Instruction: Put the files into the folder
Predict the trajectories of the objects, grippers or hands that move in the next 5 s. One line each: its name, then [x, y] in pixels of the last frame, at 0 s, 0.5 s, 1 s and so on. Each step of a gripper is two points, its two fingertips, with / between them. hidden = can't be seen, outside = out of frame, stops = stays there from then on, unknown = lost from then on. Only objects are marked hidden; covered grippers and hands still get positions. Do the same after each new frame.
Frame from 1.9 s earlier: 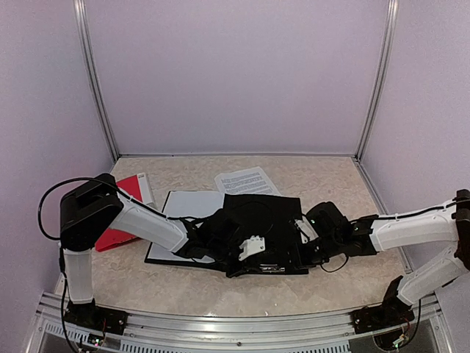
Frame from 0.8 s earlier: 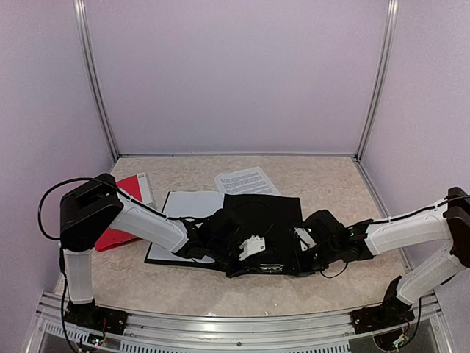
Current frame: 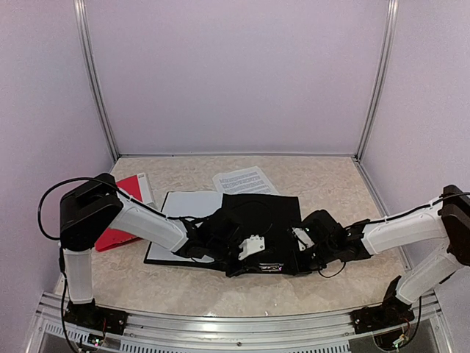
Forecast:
printed paper sheet: [251, 196] [251, 196] [250, 196] [250, 196] [250, 196] [246, 196] [243, 195] stops
robot's left gripper: [259, 265]/[260, 271] [259, 265]/[259, 272] [258, 265]/[258, 271] [258, 265]/[257, 271] [257, 265]/[257, 271] [258, 263]/[258, 279] [252, 253]/[256, 276] [234, 236]/[246, 266] [214, 233]/[231, 260] [212, 231]/[229, 258] [208, 232]/[227, 258]
robot's right gripper: [282, 271]/[282, 271] [282, 271]/[282, 271] [281, 269]/[281, 269] [281, 267]/[281, 267] [280, 264]/[281, 264] [273, 254]/[273, 254] [270, 252]/[270, 252] [254, 250]/[256, 249] [242, 249]/[250, 245] [252, 263]/[267, 257] [248, 268]/[261, 263]

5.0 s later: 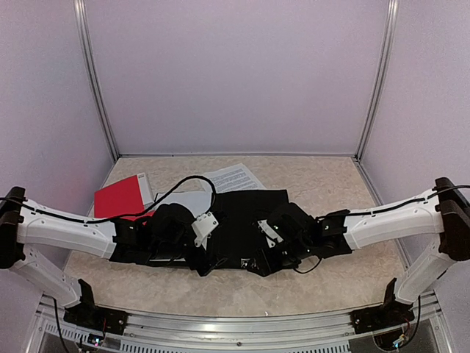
printed paper sheet: [240, 193] [240, 193] [240, 193] [240, 193] [240, 193] [240, 193] [240, 193] [255, 192] [276, 196] [299, 205] [306, 212]
robot's left gripper: [208, 232]/[227, 258] [201, 230]/[221, 255] [194, 227]/[215, 252] [188, 225]/[210, 248] [174, 205]/[202, 214] [184, 199]/[212, 204] [185, 205]/[213, 210] [184, 207]/[212, 212] [183, 207]/[211, 213] [194, 200]/[221, 207] [221, 217]/[244, 230]
robot's right gripper: [247, 269]/[260, 264] [229, 267]/[243, 262] [219, 272]/[236, 266] [208, 263]/[228, 252] [242, 187]/[263, 183] [246, 174]/[264, 171] [248, 184]/[263, 180] [258, 186]/[272, 181] [299, 193]/[312, 189] [321, 209]/[335, 205] [314, 210]/[329, 207]

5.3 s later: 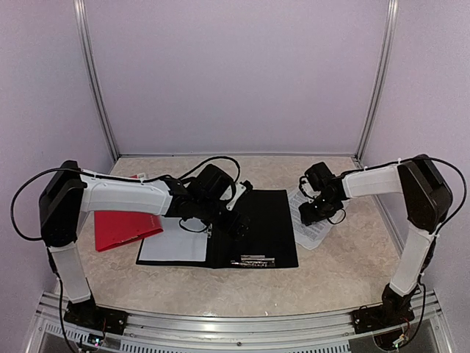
printed paper sheet: [306, 213] [309, 227] [318, 261] [332, 276] stops
robot's left gripper: [231, 216]/[252, 232] [241, 207]/[263, 221] [245, 211]/[267, 223] [253, 227]/[275, 238] [250, 253]/[272, 263] [256, 260]/[281, 266] [262, 269]/[288, 271] [264, 269]/[289, 271] [265, 262]/[290, 263] [265, 260]/[288, 261] [265, 269]/[289, 273]
robot's right gripper: [302, 221]/[316, 216] [304, 237]/[316, 233] [318, 281]/[330, 275] [328, 273]/[353, 266] [342, 240]/[368, 242] [346, 235]/[368, 236] [339, 230]/[358, 231] [341, 229]/[358, 231] [345, 234]/[363, 235] [344, 236]/[360, 236] [346, 238]/[359, 238]

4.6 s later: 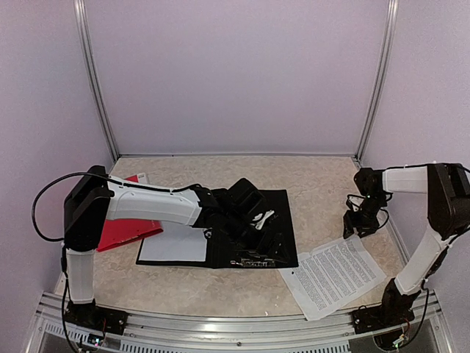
printed paper sheet: [332, 277] [332, 277] [332, 278] [331, 279] [329, 278] [327, 276] [326, 266] [324, 260] [320, 264] stops
robot's left gripper: [265, 260]/[288, 261] [267, 275]/[289, 282] [271, 283]/[292, 291] [278, 282]/[301, 289] [280, 282]/[302, 288] [280, 282]/[302, 288] [280, 281]/[302, 287] [267, 276]/[289, 286] [270, 255]/[291, 265] [271, 269]/[290, 280] [276, 284]/[293, 297]
robot's right gripper: [345, 236]/[359, 237] [346, 238]/[360, 238] [346, 240]/[360, 239] [343, 242]/[356, 241] [345, 240]/[352, 240] [346, 235]/[346, 235] [339, 216]/[339, 216] [332, 200]/[332, 200] [324, 223]/[345, 218] [325, 225]/[343, 222] [322, 226]/[338, 223]

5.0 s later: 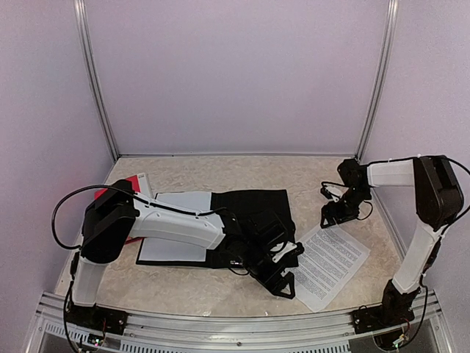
printed paper sheet: [320, 265] [319, 268] [317, 269] [321, 258] [336, 233] [334, 200] [307, 190] [289, 191] [286, 196] [280, 199] [262, 203]
robot's left gripper: [276, 284]/[293, 297] [278, 284]/[295, 296] [278, 284]/[295, 296] [277, 282]/[295, 295] [278, 258]/[298, 271] [259, 205]/[280, 213] [256, 169]/[273, 179] [270, 182]/[281, 192] [273, 185]/[275, 186] [266, 192]/[266, 192] [240, 189]/[240, 189]
robot's right gripper: [322, 226]/[337, 222] [321, 227]/[332, 225] [325, 228]/[329, 227] [329, 211]/[329, 211] [341, 180]/[341, 180] [330, 153]/[330, 153] [303, 137]/[303, 137] [289, 141]/[289, 141] [288, 144]/[288, 144] [285, 148]/[293, 140] [284, 159]/[295, 149]

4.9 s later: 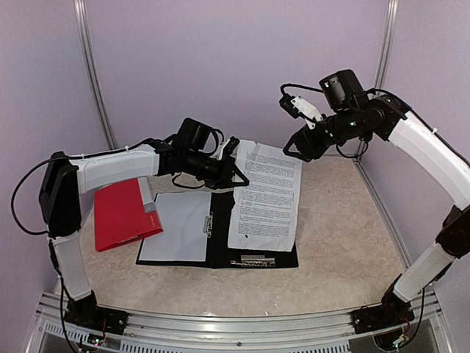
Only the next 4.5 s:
printed paper sheet: [265, 197] [254, 220] [252, 216] [252, 219] [253, 221] stops
robot's left gripper: [247, 184]/[247, 184] [233, 209]/[233, 209] [232, 204]/[233, 204] [234, 207]/[234, 207] [234, 209]/[235, 208] [232, 213]/[234, 212] [229, 213]/[235, 211] [223, 215]/[236, 211] [219, 197]/[236, 194] [210, 216]/[228, 214]
robot's right gripper: [284, 152]/[296, 142] [283, 174]/[294, 165] [283, 180]/[294, 172] [281, 182]/[292, 173] [281, 185]/[291, 177] [280, 187]/[291, 178] [280, 191]/[291, 182] [280, 191]/[291, 183] [280, 194]/[291, 185] [264, 228]/[273, 218]

